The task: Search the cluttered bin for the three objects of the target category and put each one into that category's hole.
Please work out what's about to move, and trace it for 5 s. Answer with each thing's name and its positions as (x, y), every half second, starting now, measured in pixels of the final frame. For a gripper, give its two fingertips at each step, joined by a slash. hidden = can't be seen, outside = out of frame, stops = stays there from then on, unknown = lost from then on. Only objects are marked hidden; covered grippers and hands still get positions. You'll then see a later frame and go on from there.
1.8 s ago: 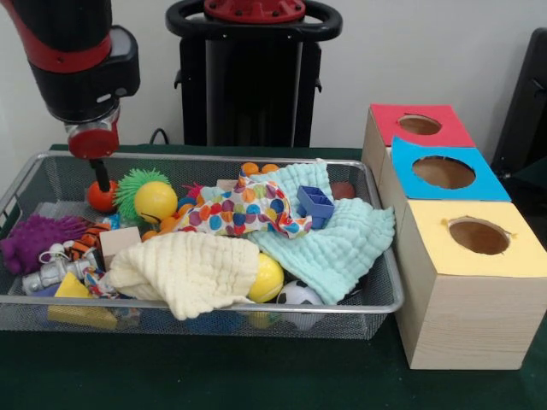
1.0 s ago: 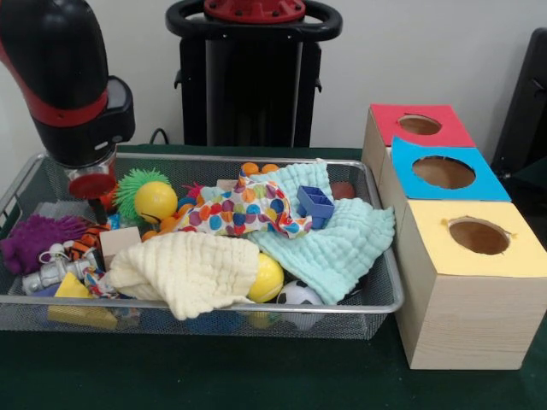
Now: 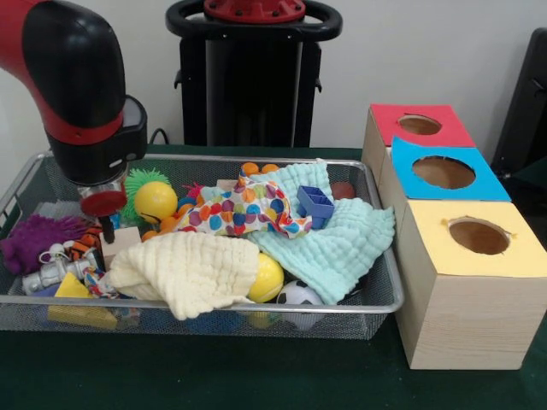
gripper: (105, 229)/(98, 207) (100, 238)/(93, 215) (99, 239)/(91, 216) (87, 232)/(80, 209) (58, 209)/(53, 186) (52, 200)/(47, 177) (64, 202)/(58, 180) (71, 202)/(65, 179) (74, 211)/(69, 189) (81, 226)/(75, 204) (93, 227)/(86, 205)

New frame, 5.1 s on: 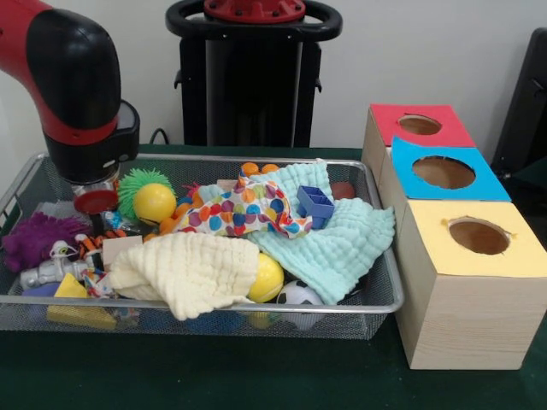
gripper: (95, 227)/(89, 205) (100, 227)/(94, 208) (101, 220)/(101, 220) (102, 215)/(102, 215) (103, 193)/(103, 193) (100, 169)/(98, 163) (91, 178)/(85, 156) (89, 192)/(83, 170) (98, 207)/(92, 185) (107, 217)/(100, 195) (117, 223)/(110, 202)

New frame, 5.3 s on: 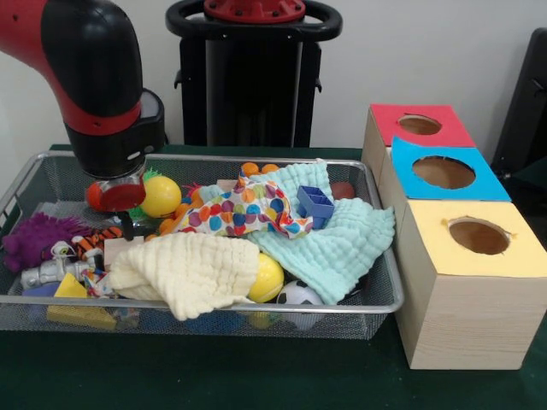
yellow smiley ball: (160, 196) (160, 196) (160, 196) (160, 196) (160, 196) (157, 202) (149, 207) stops
green spiky ball: (141, 195) (141, 195) (141, 195) (141, 195) (141, 195) (144, 193) (151, 190) (147, 194) stops
small blue can: (130, 225) (130, 225) (130, 225) (130, 225) (129, 225) (124, 221) (118, 220) stops
gripper: (124, 227)/(117, 205) (129, 230)/(122, 208) (129, 230)/(121, 208) (128, 230)/(121, 208) (126, 225)/(119, 203) (111, 214)/(108, 198) (111, 214)/(111, 214) (126, 191)/(126, 191) (132, 181)/(127, 160) (130, 181)/(123, 160) (129, 184)/(122, 163)

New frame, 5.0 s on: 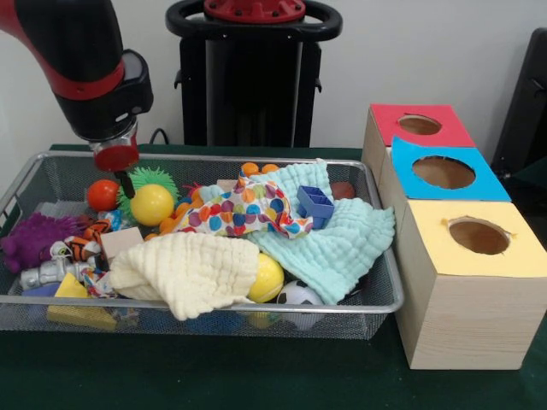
small blue can: (118, 221) (118, 221) (118, 221) (118, 221) (119, 222) (119, 222) (121, 225) (121, 225) (123, 226) (127, 229) (127, 230)
gripper: (127, 186)/(120, 165) (98, 188)/(93, 167) (91, 188)/(86, 167) (96, 205)/(90, 184) (98, 214)/(92, 193) (98, 214)/(92, 193) (103, 218)/(96, 197) (102, 222)/(95, 201) (106, 224)/(99, 202) (119, 229)/(110, 207) (115, 224)/(115, 224)

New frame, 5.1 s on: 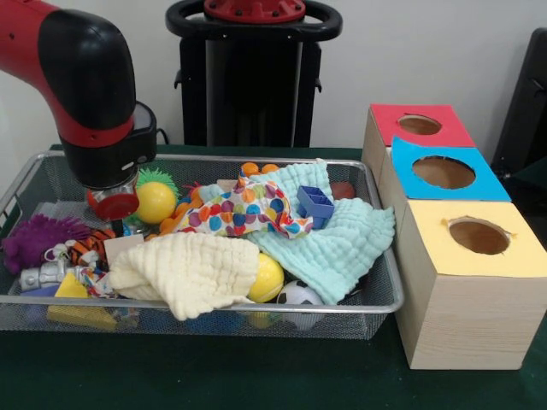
gripper: (114, 225)/(114, 225) (112, 224)/(112, 224) (95, 198)/(95, 198) (81, 184)/(77, 169) (82, 190)/(76, 169) (93, 200)/(87, 179) (105, 205)/(98, 184) (115, 219)/(107, 198) (119, 227)/(111, 206) stops

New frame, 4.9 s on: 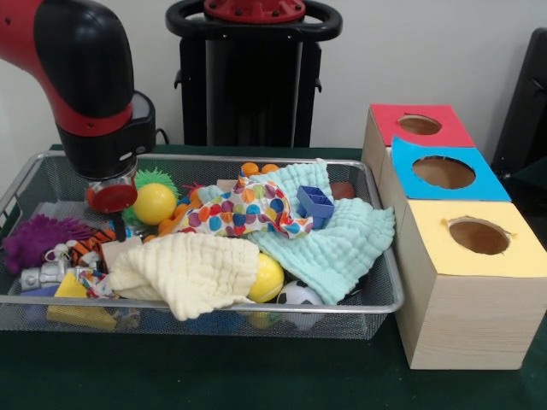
yellow smiley ball: (155, 203) (155, 203) (155, 203) (155, 203) (154, 204) (150, 207) (150, 207) (144, 212) (144, 212) (140, 209) (139, 208)
gripper: (117, 229)/(109, 208) (114, 227)/(107, 206) (110, 217)/(103, 197) (108, 216)/(102, 196) (110, 223)/(104, 202) (111, 228)/(105, 207) (114, 230)/(108, 210) (116, 229)/(116, 229) (117, 229)/(117, 229) (111, 220)/(111, 220) (94, 201)/(94, 201)

